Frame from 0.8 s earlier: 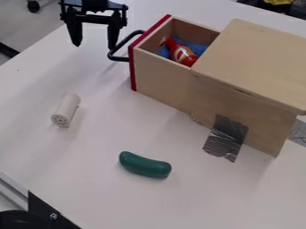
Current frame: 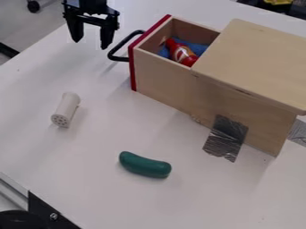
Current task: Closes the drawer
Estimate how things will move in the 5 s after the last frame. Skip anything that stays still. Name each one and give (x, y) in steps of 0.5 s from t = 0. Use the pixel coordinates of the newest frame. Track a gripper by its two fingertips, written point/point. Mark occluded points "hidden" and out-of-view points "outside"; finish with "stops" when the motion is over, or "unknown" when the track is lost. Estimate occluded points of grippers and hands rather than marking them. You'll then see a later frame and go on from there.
wooden drawer with red front: (178, 64) (178, 64) (178, 64) (180, 65) (182, 66) (185, 67) (190, 69) (195, 71) stops
red bottle: (184, 54) (184, 54) (184, 54) (185, 54) (187, 55) (190, 56) (195, 58) (199, 59) stops
blue cloth: (185, 53) (185, 53) (185, 53) (187, 54) (190, 55) (193, 56) (197, 58) (201, 59) stops
black gripper: (76, 42)/(104, 49) (83, 39)/(110, 47) (90, 37)/(116, 45) (94, 37)/(119, 45) (96, 38)/(121, 46) (100, 40)/(125, 47) (108, 42)/(133, 49) (116, 43)/(141, 52) (119, 45)/(145, 54) (123, 45)/(149, 54) (127, 44)/(153, 53)

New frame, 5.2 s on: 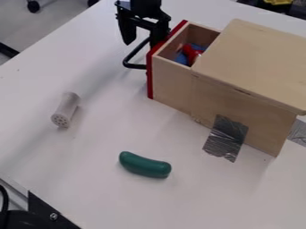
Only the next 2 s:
wooden drawer with red front: (196, 71) (198, 72) (200, 73) (207, 76) (218, 80)
red bottle: (200, 60) (202, 61) (204, 61) (210, 64) (219, 67)
blue cloth: (202, 60) (204, 61) (206, 61) (212, 64) (222, 67)
black gripper: (127, 45)/(154, 54) (129, 43)/(156, 53) (131, 45)/(158, 54) (136, 50)/(164, 57) (145, 54)/(173, 62)

